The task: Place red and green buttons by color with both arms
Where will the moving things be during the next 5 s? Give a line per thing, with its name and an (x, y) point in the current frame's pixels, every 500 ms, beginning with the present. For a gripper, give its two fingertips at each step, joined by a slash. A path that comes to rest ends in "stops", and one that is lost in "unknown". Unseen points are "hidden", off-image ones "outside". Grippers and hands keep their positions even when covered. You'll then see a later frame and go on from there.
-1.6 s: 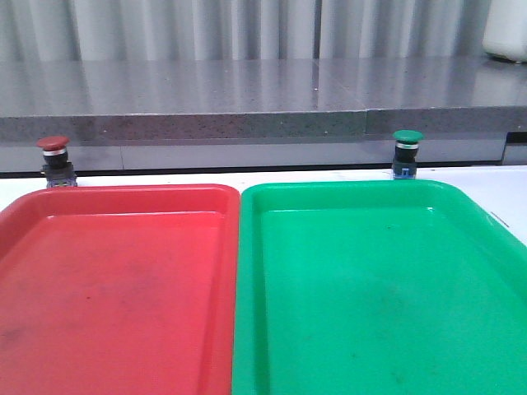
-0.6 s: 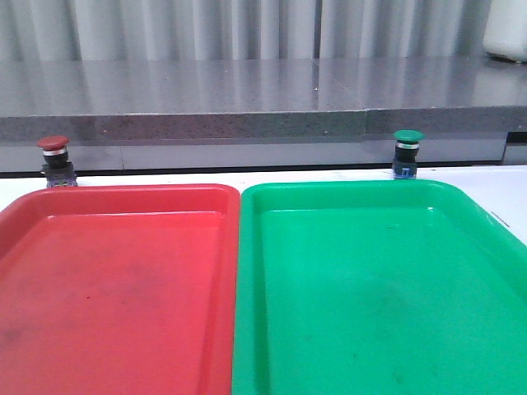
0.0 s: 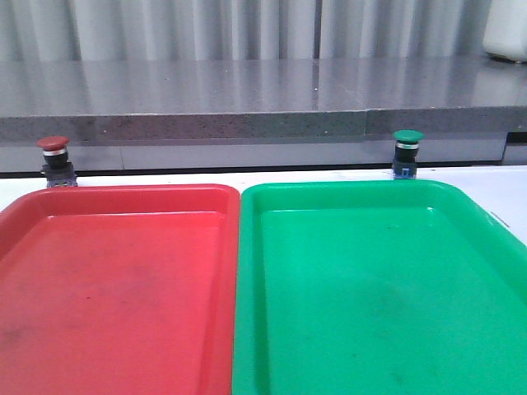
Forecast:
red push button: (57, 164) (57, 164) (57, 164) (57, 164) (57, 164) (57, 164) (57, 164) (57, 164) (54, 152) (49, 128) (18, 95)
robot's left gripper: outside outside outside outside outside outside/(33, 128) (35, 169)/(78, 165) (62, 193)/(101, 188) (82, 195)/(108, 192) (76, 172)/(100, 169) (33, 125)/(62, 122)

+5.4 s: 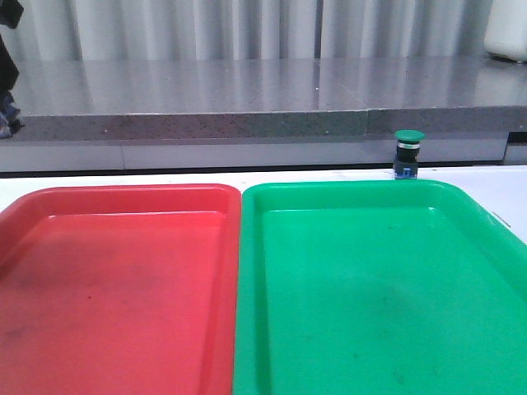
red push button: (1, 104) (41, 190) (60, 225) (69, 255) stops
robot's left gripper: (18, 136)/(52, 134) (82, 220)/(114, 222) (100, 248)/(130, 253) (109, 282)/(139, 289) (100, 252)/(145, 259) outside/(55, 111) outside stops
robot's right gripper: outside outside outside outside outside outside outside outside outside (471, 58)/outside (400, 119)/(447, 120)

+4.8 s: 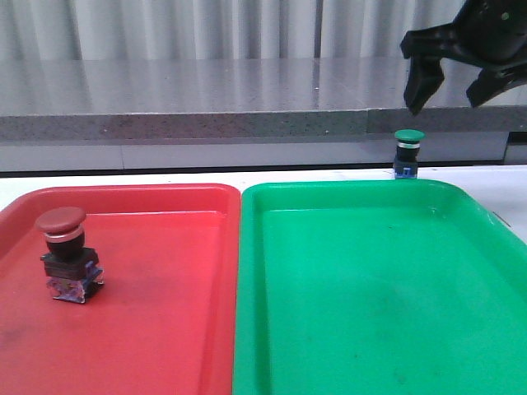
green push button: (406, 156) (410, 144) (415, 132) (419, 120) (415, 133) (412, 147) (402, 188) (390, 224) (385, 235) (385, 242) (385, 244)
robot's right gripper: (416, 100)/(467, 101) (384, 142)/(426, 145) (392, 150)/(416, 151) (397, 108)/(422, 110) (386, 72)/(414, 72) (369, 104)/(400, 99) (373, 193)/(402, 182) (355, 215)/(383, 203) (349, 228)/(377, 216) (348, 231)/(378, 217) (345, 230)/(381, 213)

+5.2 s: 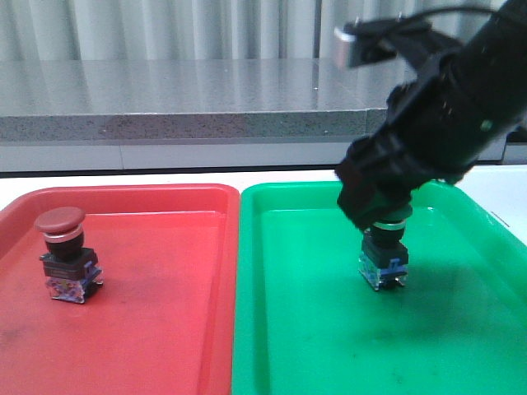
robot's right gripper: (348, 209)/(385, 193) (381, 133)/(422, 120) (490, 29)/outside outside outside outside stops

